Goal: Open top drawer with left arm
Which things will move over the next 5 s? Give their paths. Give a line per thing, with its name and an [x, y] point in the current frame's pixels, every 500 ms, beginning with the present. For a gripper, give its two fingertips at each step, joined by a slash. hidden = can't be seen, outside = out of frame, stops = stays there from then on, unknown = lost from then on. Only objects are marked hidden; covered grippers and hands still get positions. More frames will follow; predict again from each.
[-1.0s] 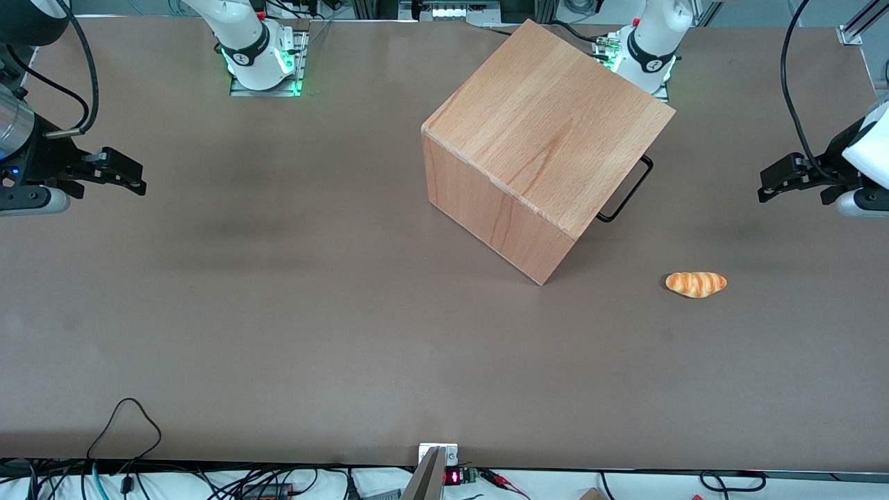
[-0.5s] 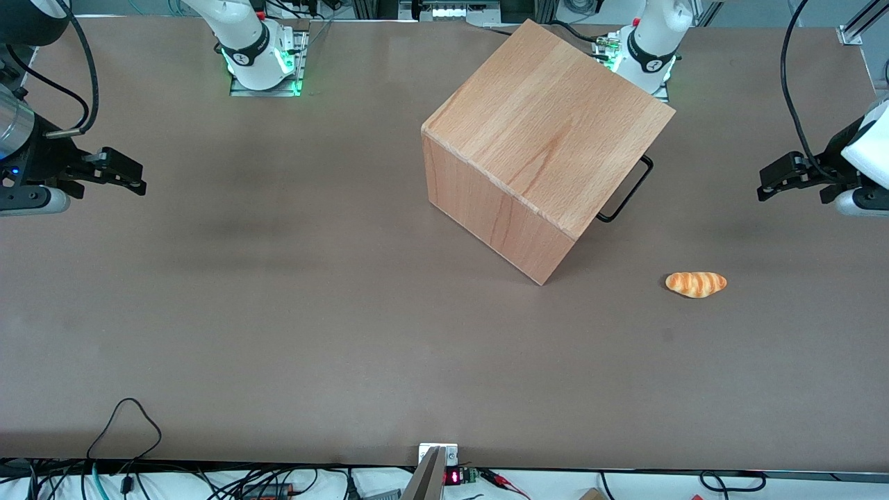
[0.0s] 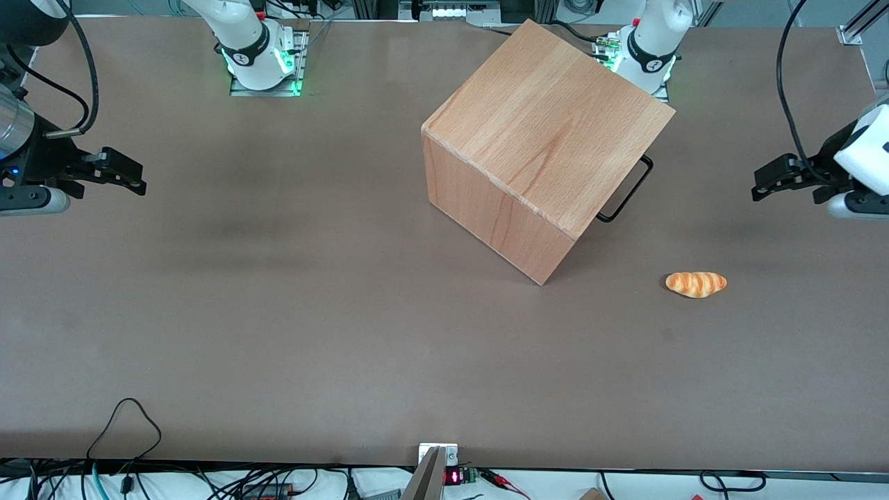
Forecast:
wooden top drawer with black handle: [560, 153] [560, 153] [560, 153] [560, 153] [560, 153] [560, 153] [568, 158] [618, 192] [662, 223] [668, 227] [668, 228]
right gripper: [753, 197]/[756, 176] [703, 202]/[706, 183] [668, 199]/[671, 182] [643, 190]/[649, 175] [627, 187]/[634, 173] [624, 192]/[631, 179] [631, 201]/[636, 188] [681, 230]/[687, 217] [726, 256]/[731, 243] [731, 259]/[737, 247] [754, 255]/[760, 236]

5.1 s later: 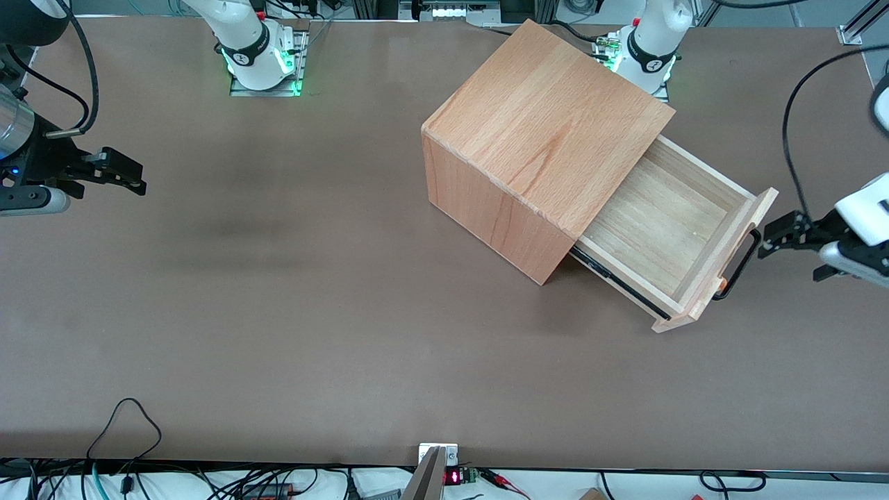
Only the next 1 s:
right gripper: [760, 254]/[765, 233] [783, 216]/[790, 194] [802, 193]/[808, 173]

